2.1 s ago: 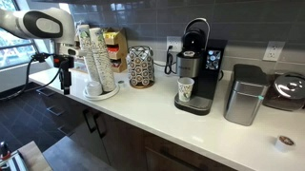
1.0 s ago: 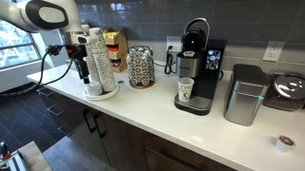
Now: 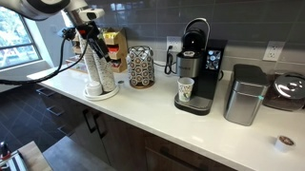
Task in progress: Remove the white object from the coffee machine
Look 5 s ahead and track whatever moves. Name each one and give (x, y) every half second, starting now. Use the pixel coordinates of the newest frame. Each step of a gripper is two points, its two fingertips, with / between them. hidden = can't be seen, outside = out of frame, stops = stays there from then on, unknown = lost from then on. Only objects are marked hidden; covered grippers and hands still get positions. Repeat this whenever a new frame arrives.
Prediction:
gripper: (110, 61)/(102, 59) (126, 48)/(118, 46) (150, 45)/(136, 46) (151, 44)/(138, 46) (163, 47)/(147, 51) (174, 47)/(157, 50) (185, 50)/(167, 51) (191, 51)/(173, 52) (195, 52)/(177, 51) (198, 55)/(183, 54) (195, 55)/(185, 54)

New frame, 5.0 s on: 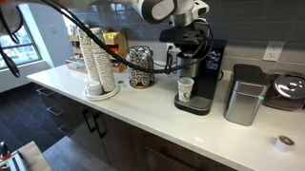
white coffee pod: (189, 55) (189, 53) (190, 44) (171, 43) (153, 57) (144, 67) (139, 74) (135, 83) (136, 87) hidden hidden
gripper: (195, 55)/(185, 54) (196, 53)/(186, 52) (197, 40)/(187, 40) (179, 36)/(168, 37) (155, 56)/(145, 55) (153, 60)/(143, 60) (146, 68)/(137, 67) (139, 83)/(130, 83) (140, 83)/(130, 83) (147, 92)/(139, 92) (153, 97)/(143, 96)

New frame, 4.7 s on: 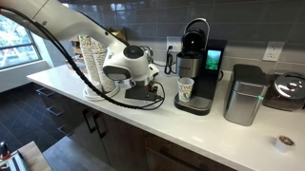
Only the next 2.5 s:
gripper: (151, 96)/(143, 96) (155, 94)/(142, 91) (153, 82)/(139, 79) (144, 73)/(129, 68) (141, 69)/(126, 66) (140, 65)/(124, 64)

